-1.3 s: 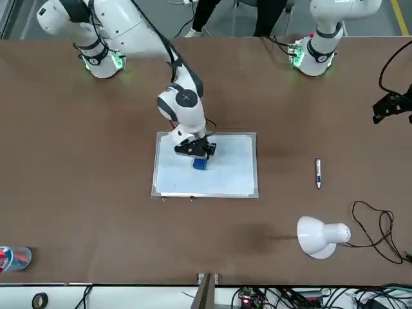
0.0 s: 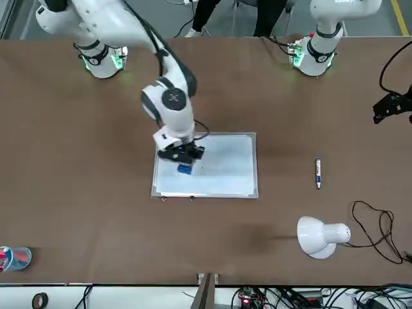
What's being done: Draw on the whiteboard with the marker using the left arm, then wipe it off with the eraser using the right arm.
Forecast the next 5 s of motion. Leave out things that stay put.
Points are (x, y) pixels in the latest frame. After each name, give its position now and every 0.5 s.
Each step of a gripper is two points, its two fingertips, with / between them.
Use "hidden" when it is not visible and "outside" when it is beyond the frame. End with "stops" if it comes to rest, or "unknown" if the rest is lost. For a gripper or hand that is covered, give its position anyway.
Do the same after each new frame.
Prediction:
blue eraser: (185, 165) (142, 166) (101, 164) (81, 164) (78, 166) (84, 169) stops
left gripper: (179, 163)/(192, 165) (135, 163)/(149, 164) (94, 161)/(108, 162) (74, 161)/(88, 162) (71, 163)/(86, 165) (77, 165)/(91, 167) (76, 166)/(91, 168) (74, 166)/(92, 169) (73, 165)/(92, 168) (67, 160)/(87, 163) (26, 151)/(49, 154)

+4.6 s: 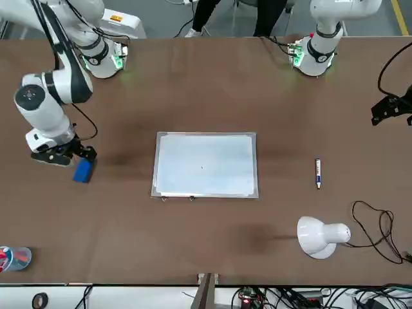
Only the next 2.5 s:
left gripper: (64, 158)/(85, 161) (16, 149)/(40, 153) outside outside outside outside

